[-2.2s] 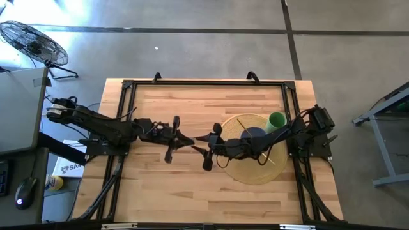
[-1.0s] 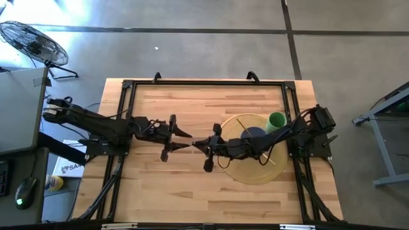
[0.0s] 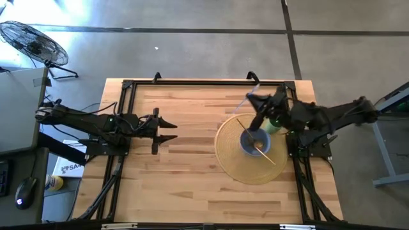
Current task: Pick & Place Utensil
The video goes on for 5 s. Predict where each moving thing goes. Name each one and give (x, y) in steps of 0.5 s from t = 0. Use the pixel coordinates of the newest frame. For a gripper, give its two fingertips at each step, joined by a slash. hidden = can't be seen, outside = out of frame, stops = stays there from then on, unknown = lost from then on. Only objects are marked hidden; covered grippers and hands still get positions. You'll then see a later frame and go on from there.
blue straw: (246, 98) (259, 91) (272, 83) (276, 88) (281, 93) (279, 99) (274, 105) (270, 109) stops
robot's left gripper: (177, 126)/(178, 135) (177, 127)/(177, 135) (174, 126)/(174, 134) (174, 126)/(174, 134) (174, 127)/(174, 134) (174, 126)/(174, 134) (172, 125)/(173, 133) (164, 121)/(164, 129) (158, 119)/(158, 127) stops
robot's right gripper: (245, 96)/(245, 96) (259, 87)/(259, 86) (271, 79)/(271, 79) (284, 78)/(284, 78) (284, 84)/(284, 84) (273, 102)/(274, 102) (271, 106)/(275, 103) (279, 88)/(286, 82) (257, 128)/(258, 118) (253, 149)/(252, 147) (256, 137)/(256, 137)

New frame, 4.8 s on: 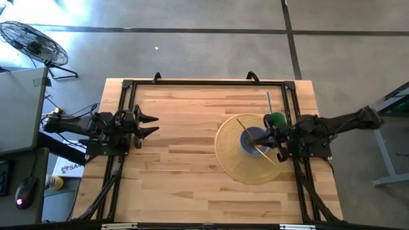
robot's left gripper: (158, 119)/(159, 127) (159, 120)/(159, 127) (158, 118)/(159, 126) (158, 119)/(160, 126) (158, 120)/(159, 127) (159, 127)/(159, 131) (161, 137)/(161, 137) (161, 141)/(161, 141) stops
robot's right gripper: (253, 144)/(253, 143) (260, 134)/(260, 134) (263, 141)/(263, 140) (263, 143)/(263, 143) (259, 142)/(259, 142) stops

